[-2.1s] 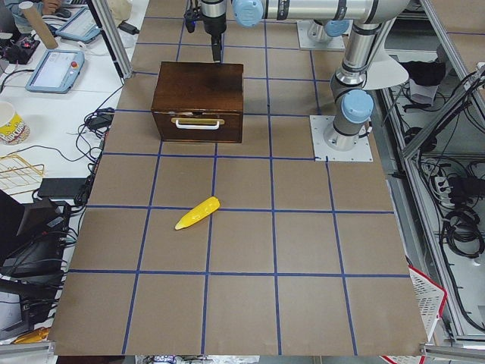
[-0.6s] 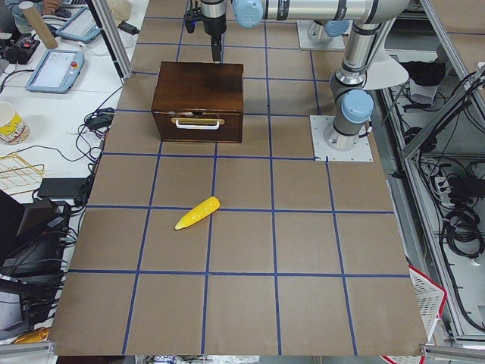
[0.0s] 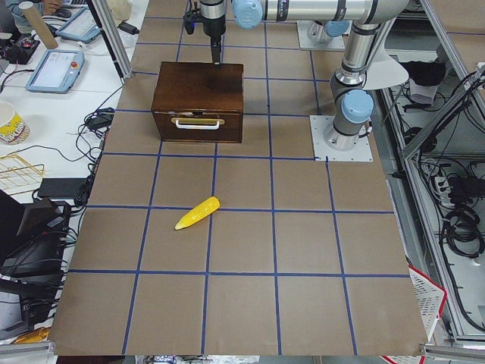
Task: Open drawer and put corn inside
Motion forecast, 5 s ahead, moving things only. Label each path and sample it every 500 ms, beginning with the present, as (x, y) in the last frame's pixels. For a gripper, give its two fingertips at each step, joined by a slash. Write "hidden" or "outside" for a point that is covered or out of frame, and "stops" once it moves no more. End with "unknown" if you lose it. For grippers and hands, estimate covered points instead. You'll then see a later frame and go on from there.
robot's left gripper: (218, 69)/(218, 54) (218, 69)/(218, 54) (218, 67)/(219, 52) (219, 68)/(219, 53) (217, 70)/(218, 55) (211, 82)/(209, 65) (201, 103)/(201, 83) (195, 131)/(197, 109) (192, 141)/(195, 119) (194, 144)/(196, 122) (195, 144)/(196, 123)

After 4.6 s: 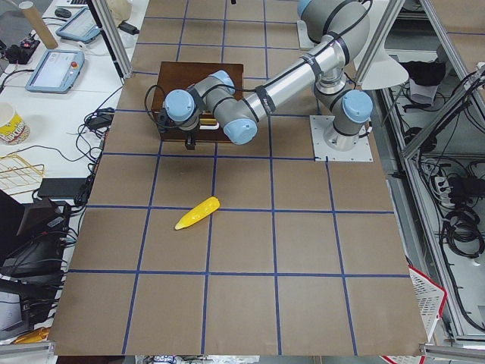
robot's left gripper: (194, 144)/(195, 122) (195, 145)/(196, 123) (197, 146)/(198, 125) (197, 146)/(197, 124) (199, 146)/(199, 125) (200, 147)/(200, 126) (199, 148)/(199, 126) (198, 149)/(198, 127) (198, 150)/(198, 129) (198, 153)/(198, 131) (198, 156)/(198, 135)

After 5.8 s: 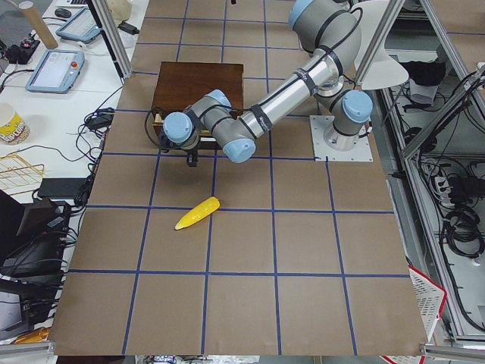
wooden drawer with white handle: (198, 123) (197, 126) (197, 128) (197, 131) (197, 134) stops
robot's left gripper: (196, 159)/(197, 137) (196, 164)/(197, 142) (196, 167)/(197, 145) (196, 170)/(197, 148) (198, 175)/(198, 152) (198, 177)/(198, 155) (197, 183)/(198, 160) (196, 195)/(194, 171) (199, 208)/(194, 186) (205, 221)/(195, 202) (204, 217)/(192, 200)

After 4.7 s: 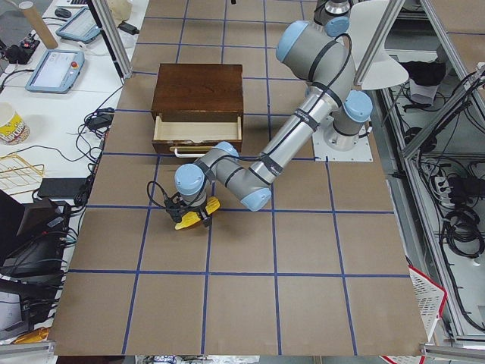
yellow corn cob: (199, 212) (198, 211) (196, 207) (189, 196) (183, 185) (179, 162) (177, 140) (184, 130) (188, 126) (190, 129) (192, 131)
robot's left gripper: (205, 220)/(194, 202) (204, 217)/(193, 200) (202, 213)/(197, 205) (195, 204)/(192, 199) (186, 188)/(184, 183) (179, 164)/(178, 160) (179, 136)/(178, 132) (183, 124)/(183, 120) (191, 129)/(190, 125) (193, 131)/(193, 127) (194, 136)/(193, 123)

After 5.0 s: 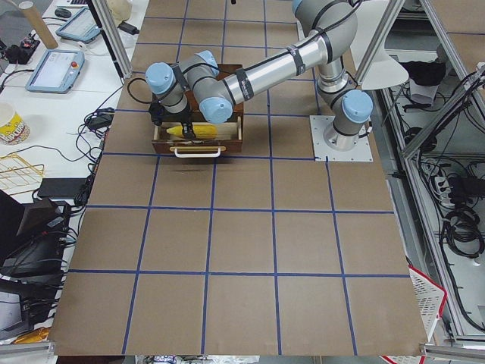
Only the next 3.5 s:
robot's left gripper: (194, 136)/(193, 123) (193, 132)/(191, 112) (188, 111)/(188, 92) (192, 89)/(194, 71) (202, 78)/(204, 62) (213, 73)/(213, 58) (224, 70)/(226, 55) (226, 71)/(229, 56)

